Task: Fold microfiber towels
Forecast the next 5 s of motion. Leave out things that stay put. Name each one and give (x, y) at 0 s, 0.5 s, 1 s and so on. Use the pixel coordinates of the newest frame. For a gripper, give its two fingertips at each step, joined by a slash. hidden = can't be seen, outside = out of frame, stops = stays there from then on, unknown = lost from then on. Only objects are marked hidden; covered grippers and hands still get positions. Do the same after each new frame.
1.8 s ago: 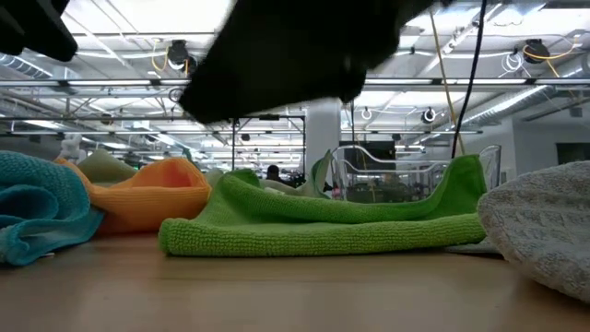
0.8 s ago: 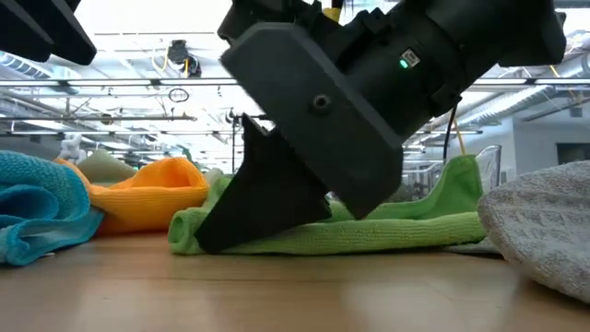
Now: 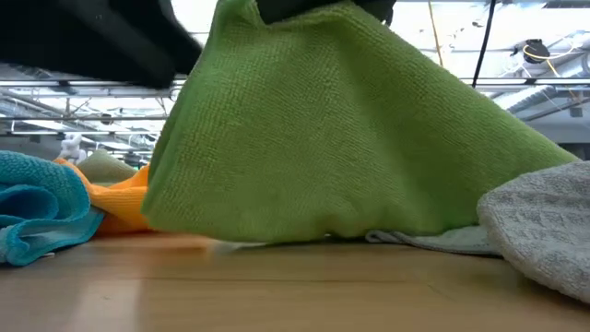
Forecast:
bright green microfiber towel: (336, 143) (336, 143) (332, 137) (299, 110) (273, 93) (307, 119) (314, 142) (315, 164) (295, 88) (307, 106) (315, 112)
robot's left gripper: (222, 82)/(157, 93) (206, 203)/(174, 250) (182, 222)/(176, 232) (173, 23)/(172, 23) outside outside (179, 91)/(178, 91) (226, 94)/(226, 94) outside outside (209, 2)/(208, 1)
robot's right gripper: (260, 23)/(260, 24) (261, 24)/(261, 25) (261, 25)/(261, 26) outside outside outside (363, 96)/(363, 96) (363, 65)/(363, 66) outside outside outside

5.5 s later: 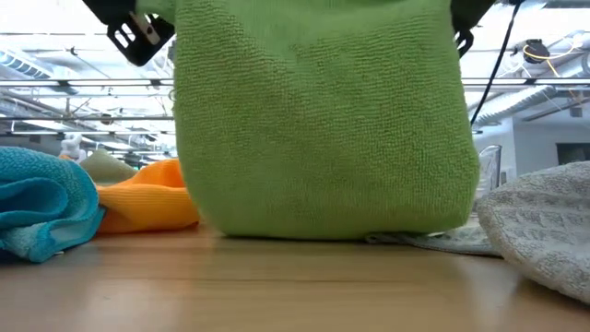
bright green microfiber towel: (323, 118) (321, 168) (321, 183) (321, 197) (321, 208) (320, 218) stops
robot's left gripper: outside (233, 98)/(233, 98) (250, 135)/(250, 135) (255, 163)/(258, 162) (270, 69)/(272, 52) (265, 212)/(266, 214) (269, 168)/(270, 166) (243, 116)/(239, 105) (282, 100)/(271, 88) (282, 195)/(272, 234) (277, 239)/(275, 245)
robot's right gripper: outside (357, 100)/(357, 100) (367, 131)/(367, 131) (365, 122)/(371, 133) (337, 62)/(340, 73) (328, 210)/(329, 209) (333, 218)/(333, 218) (362, 146)/(362, 146) (395, 146)/(395, 146) (410, 143)/(402, 148) (407, 107)/(395, 123)

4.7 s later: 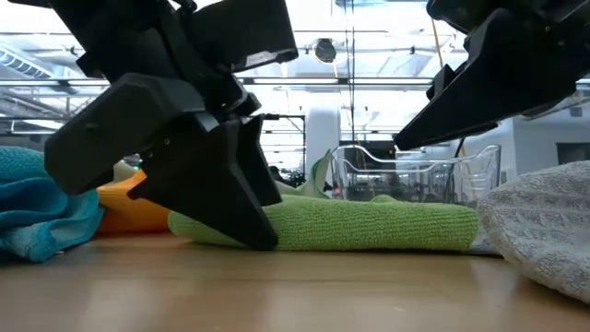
bright green microfiber towel: (321, 220) (321, 214) (332, 189) (333, 188) (334, 172) (336, 147) (341, 123) (346, 90) (339, 53) (346, 63) (355, 72)
robot's left gripper: (274, 220)/(262, 254) (286, 218)/(285, 219) (296, 180)/(296, 180) (310, 170)/(310, 170) (310, 170)/(310, 168) (300, 167)/(306, 163) (310, 70)/(308, 45) outside (331, 0)/outside (325, 72)/(321, 76) (337, 87)/(337, 92)
robot's right gripper: (409, 136)/(400, 145) (398, 115)/(388, 129) (339, 137)/(343, 144) (362, 208)/(361, 203) (359, 186)/(359, 185) (344, 138)/(344, 138) (349, 72)/(349, 72) (358, 47)/(358, 47) (348, 24)/(347, 24) (343, 11)/(342, 11) (344, 23)/(343, 23)

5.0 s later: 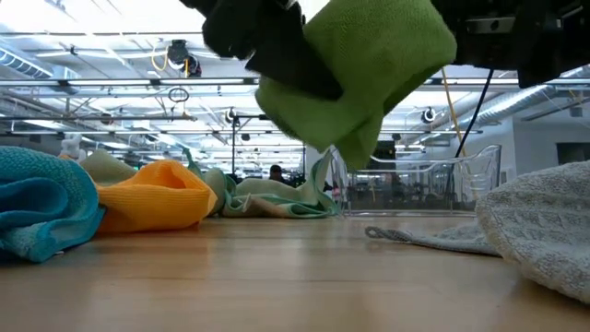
bright green microfiber towel: (355, 72) (310, 120) (300, 136) (315, 132) (320, 126) (317, 124) (316, 126) (318, 129) (336, 116) (376, 85) (388, 71)
robot's left gripper: (337, 87)/(337, 92) (292, 133)/(291, 133) (287, 147)/(287, 147) (297, 142)/(297, 141) (297, 143)/(297, 143) (298, 138)/(297, 136) (294, 136)/(292, 135) (296, 137)/(295, 135) (307, 134)/(306, 133) (341, 114)/(342, 113) (320, 67)/(328, 60)
robot's right gripper: (344, 23)/(343, 23) (370, 73)/(360, 78) (347, 28)/(339, 47) (316, 61)/(321, 87) (329, 110)/(331, 117) (337, 94)/(336, 95) (351, 66)/(341, 83) (319, 73)/(316, 93) (334, 80)/(333, 82) (376, 54)/(375, 55) (388, 43)/(387, 44)

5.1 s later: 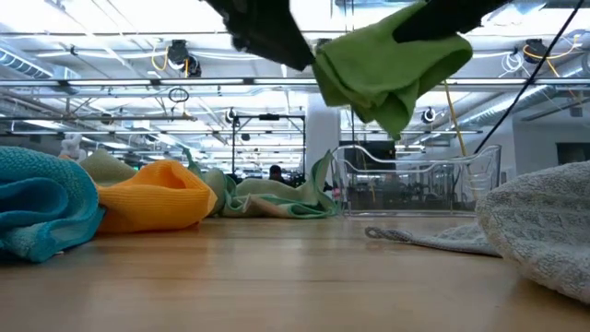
bright green microfiber towel: (389, 69) (412, 111) (424, 148) (427, 170) (430, 186) (432, 186) (437, 185) (440, 188) (437, 194) stops
robot's left gripper: (304, 68)/(312, 63) (294, 66)/(302, 60) (295, 64)/(302, 57) stops
robot's right gripper: (391, 41)/(390, 41) (409, 89)/(409, 88) (422, 123)/(421, 121) (422, 148)/(420, 146) (427, 174)/(425, 172) (432, 180)/(422, 172) (435, 165)/(421, 162) (437, 156)/(434, 158) (442, 193)/(442, 193) (418, 159)/(417, 161) (419, 192)/(419, 192)

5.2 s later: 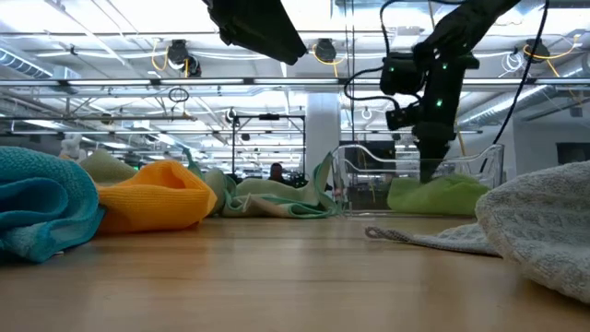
bright green microfiber towel: (440, 196) (449, 198) stops
robot's left gripper: (295, 62)/(302, 54) (295, 61)/(302, 55) (294, 62)/(302, 54) (295, 62)/(302, 55) (294, 62)/(302, 55) (293, 62)/(300, 54) (293, 60)/(300, 53) (296, 57)/(304, 49) (295, 52)/(302, 42) (291, 53)/(296, 43) (291, 53)/(297, 42)
robot's right gripper: (428, 181)/(428, 181) (462, 198)/(462, 198) (462, 188)/(462, 188) (422, 172)/(422, 172) (444, 187)/(444, 187) (454, 202)/(454, 202) (457, 177)/(457, 177) (428, 172)/(428, 172) (439, 207)/(439, 207) (436, 193)/(436, 193) (461, 173)/(461, 173)

